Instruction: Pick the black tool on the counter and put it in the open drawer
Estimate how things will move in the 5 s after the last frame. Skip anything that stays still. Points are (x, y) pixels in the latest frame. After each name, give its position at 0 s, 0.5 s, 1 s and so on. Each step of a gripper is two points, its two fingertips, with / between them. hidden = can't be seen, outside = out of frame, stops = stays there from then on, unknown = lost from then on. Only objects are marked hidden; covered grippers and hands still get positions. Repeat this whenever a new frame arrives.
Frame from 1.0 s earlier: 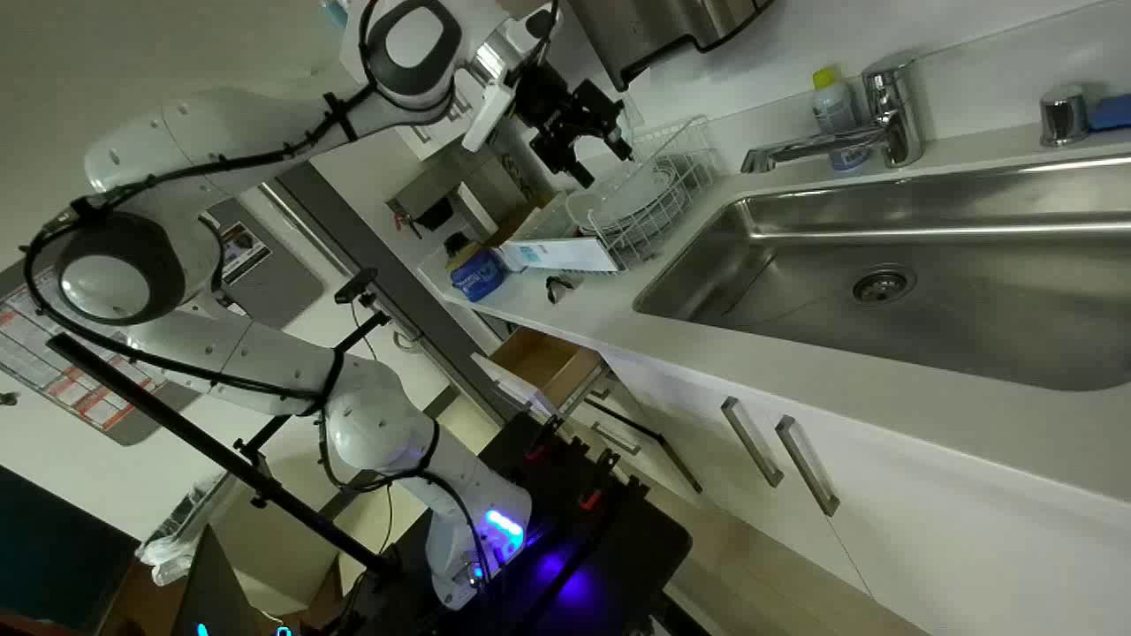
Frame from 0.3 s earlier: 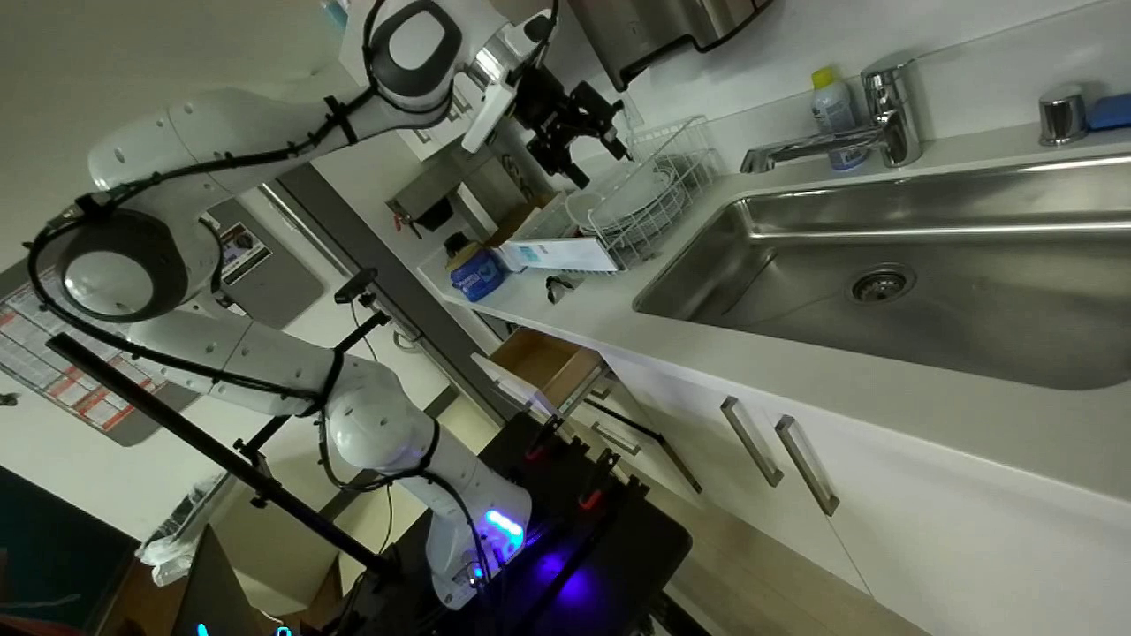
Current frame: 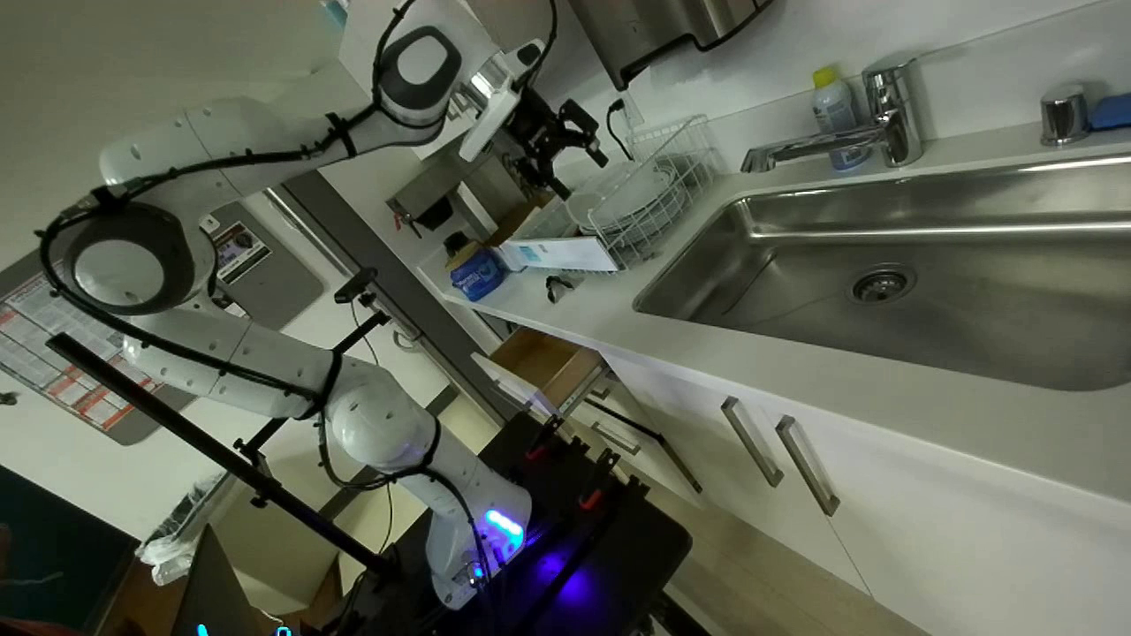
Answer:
gripper: (606, 164)/(571, 195) (590, 175)/(556, 207) (586, 174)/(553, 206) (538, 208)/(507, 233) (525, 242)/(501, 268) (528, 262)/(508, 288) (530, 263)/(510, 288) (532, 286)/(510, 308) (542, 285)/(521, 307) (557, 283)/(535, 304) (561, 288)/(540, 307)

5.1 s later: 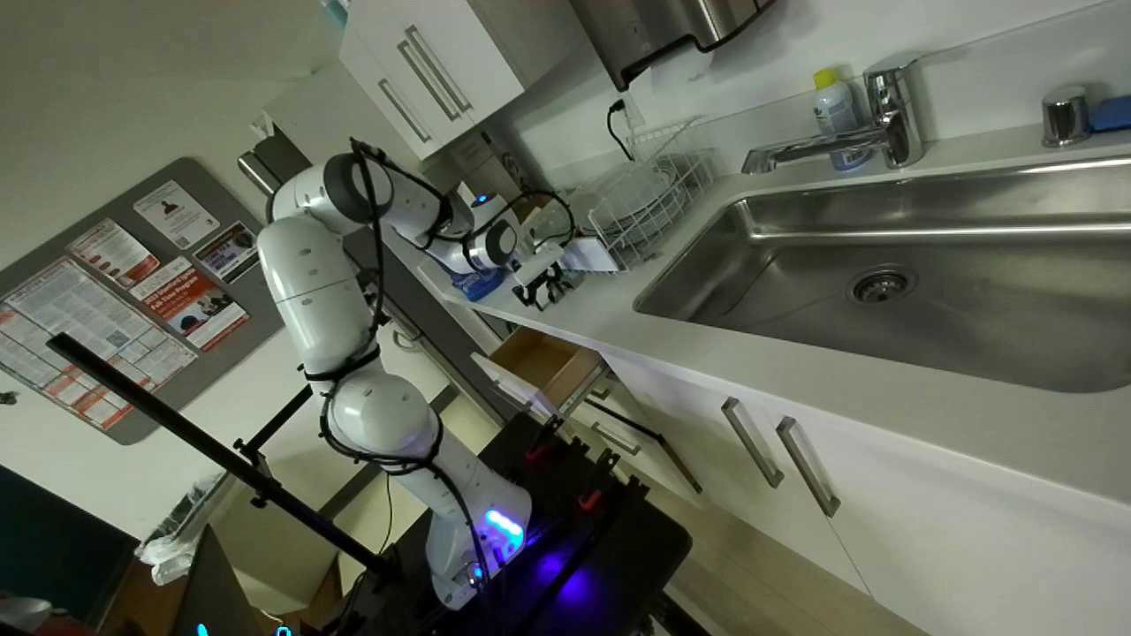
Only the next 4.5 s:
black tool: (558, 288) (558, 288) (546, 293) (518, 320) (519, 335) (535, 345) (543, 356) (545, 367) stops
gripper: (560, 290)/(541, 308) (554, 294)/(548, 300) (543, 302)/(541, 303) (511, 327)/(510, 328) (514, 348)/(512, 350) (535, 351)/(534, 353) (547, 363)/(545, 364) (546, 366)/(539, 374) (528, 338)/(512, 361) (508, 323)/(490, 350)

